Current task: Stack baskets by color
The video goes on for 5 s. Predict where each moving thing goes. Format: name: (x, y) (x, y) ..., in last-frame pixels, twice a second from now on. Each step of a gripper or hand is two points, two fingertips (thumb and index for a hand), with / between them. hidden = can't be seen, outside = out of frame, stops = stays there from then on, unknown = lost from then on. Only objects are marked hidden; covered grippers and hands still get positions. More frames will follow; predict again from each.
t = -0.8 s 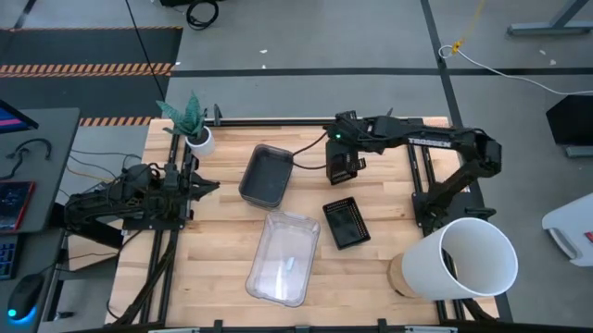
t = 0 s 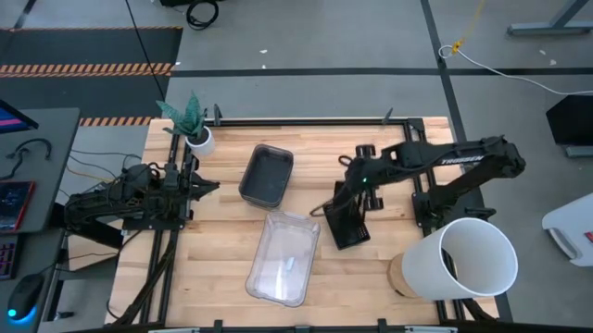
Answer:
small black slotted basket: (346, 223) (354, 228) (358, 240) (354, 247) stops
robot's left gripper: (219, 185)/(219, 186) (219, 185)/(219, 186) (219, 185)/(219, 186) (219, 185)/(219, 187) (219, 185)/(219, 187) (218, 184)/(218, 185) (218, 185)/(218, 186) (219, 185)/(219, 186) (218, 185)/(218, 185) (218, 185)/(218, 186) (228, 193)/(228, 194)
robot's right gripper: (355, 182)/(355, 181) (356, 202)/(355, 202) (356, 218)/(356, 216) (351, 226)/(350, 224) (350, 228)/(350, 222) (348, 218)/(347, 211) (342, 208)/(341, 201) (349, 207)/(350, 201) (358, 211)/(358, 205) (364, 212)/(363, 206) (366, 212)/(365, 206)

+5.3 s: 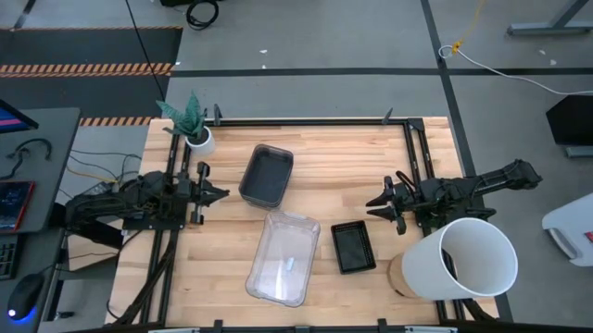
human hand: outside outside outside outside outside outside outside outside outside (0, 325)/(11, 311) (0, 309)/(16, 287)

